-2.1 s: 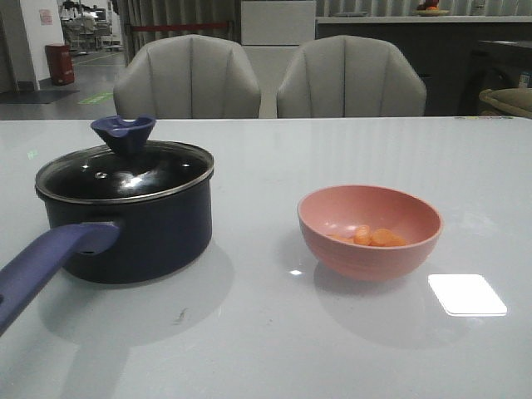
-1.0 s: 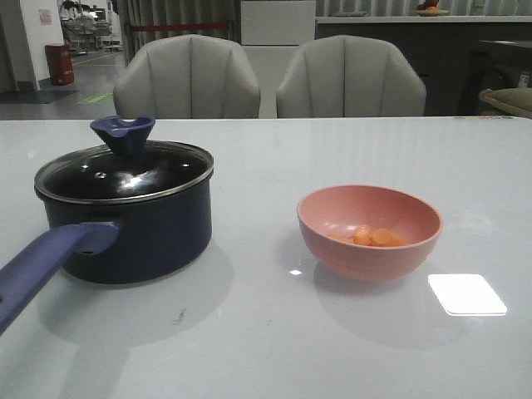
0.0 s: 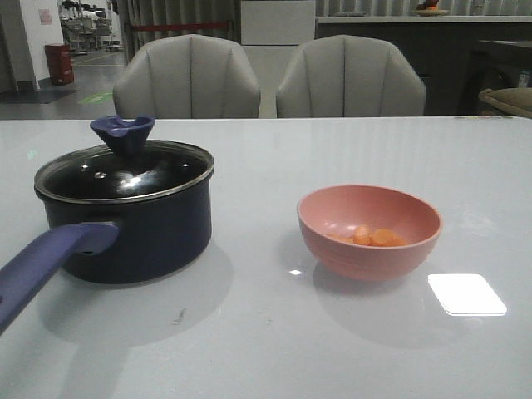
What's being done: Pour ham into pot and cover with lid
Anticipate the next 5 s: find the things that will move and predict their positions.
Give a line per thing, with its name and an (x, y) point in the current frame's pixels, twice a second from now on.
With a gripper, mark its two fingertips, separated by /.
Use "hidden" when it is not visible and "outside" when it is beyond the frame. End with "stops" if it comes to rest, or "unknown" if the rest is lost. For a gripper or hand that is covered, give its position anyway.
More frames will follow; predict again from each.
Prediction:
glass pot lid with blue knob: (125, 168) (125, 168) (125, 168) (125, 168) (125, 168) (115, 160) (53, 133) (2, 170) (4, 233) stops
left gripper: outside outside (32, 73)/(112, 77) (83, 116)/(161, 122) (86, 146)/(162, 153) (82, 137)/(152, 143) (52, 112)/(125, 120) outside outside outside outside

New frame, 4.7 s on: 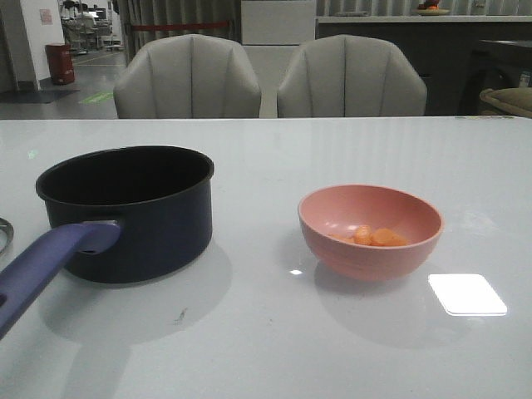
pink bowl: (370, 231) (370, 231) (370, 231) (370, 231) (370, 231) (370, 231) (370, 231) (354, 181) (338, 131) (216, 79) (164, 39)
orange ham slices: (371, 239) (371, 239) (371, 239) (371, 239) (371, 239) (371, 239) (371, 239) (356, 189) (340, 140) (218, 103) (166, 76)
right gripper: outside outside outside outside outside outside (427, 160)/(494, 165) (402, 143)/(448, 147) (377, 126)/(403, 128) (257, 75)/(279, 76) (177, 34)/(195, 38)

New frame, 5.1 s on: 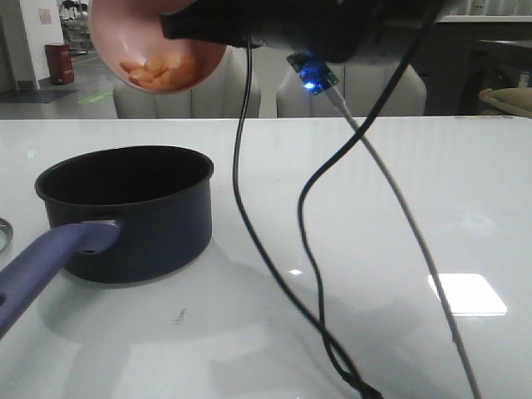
pink bowl: (158, 32) (147, 29) (137, 27) (126, 25) (214, 87) (301, 150) (389, 212) (387, 231) stops
right gripper: (165, 27)/(181, 32) (151, 23)/(167, 28) (137, 19)/(154, 25) (123, 16)/(140, 22) (218, 76)/(237, 79) (314, 136)/(335, 137) (410, 196)/(433, 196) (403, 204)/(445, 202) (444, 60)/(500, 62) outside outside

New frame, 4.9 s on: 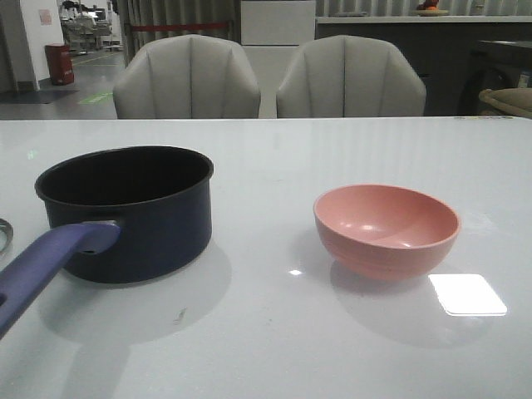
glass pot lid with blue knob: (5, 235) (5, 235) (5, 235) (5, 235) (5, 235) (5, 235) (5, 235) (6, 235) (8, 147) (53, 132) (103, 147)

